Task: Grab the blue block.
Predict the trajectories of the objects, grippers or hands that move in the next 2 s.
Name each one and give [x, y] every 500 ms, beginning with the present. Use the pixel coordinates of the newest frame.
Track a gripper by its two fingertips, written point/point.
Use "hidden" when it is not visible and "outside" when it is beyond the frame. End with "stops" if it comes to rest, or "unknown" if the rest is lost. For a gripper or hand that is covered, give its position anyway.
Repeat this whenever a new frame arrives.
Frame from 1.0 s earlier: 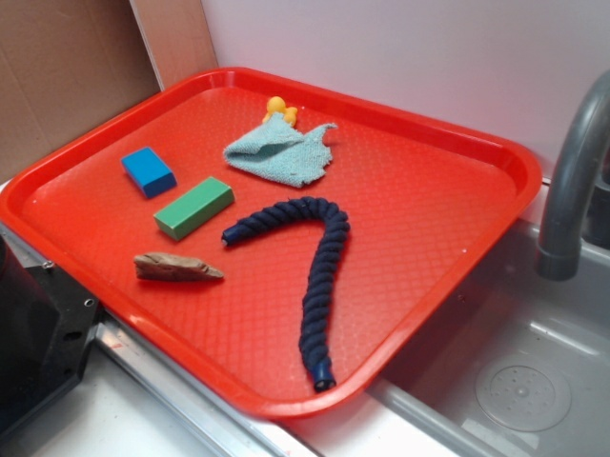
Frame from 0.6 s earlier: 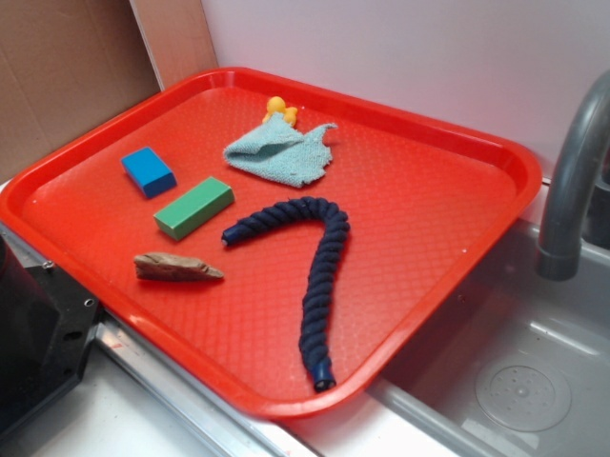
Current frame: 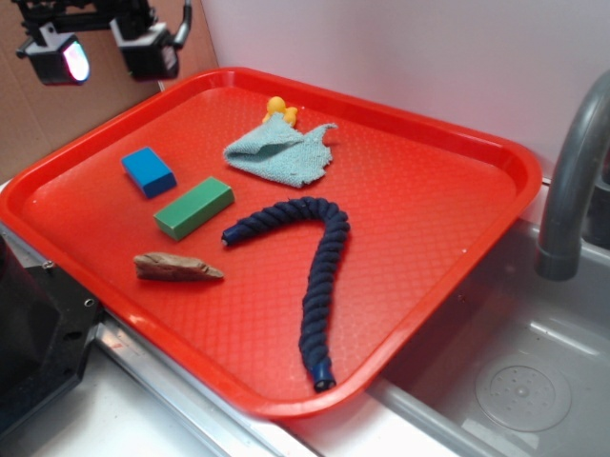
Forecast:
blue block: [149, 172] [149, 172] [150, 172] [140, 150] [122, 113]
robot's right gripper: [78, 75]/[150, 69] [108, 121]/[175, 89] [118, 161]/[184, 141] [139, 173]/[200, 158] [110, 112]/[157, 104]

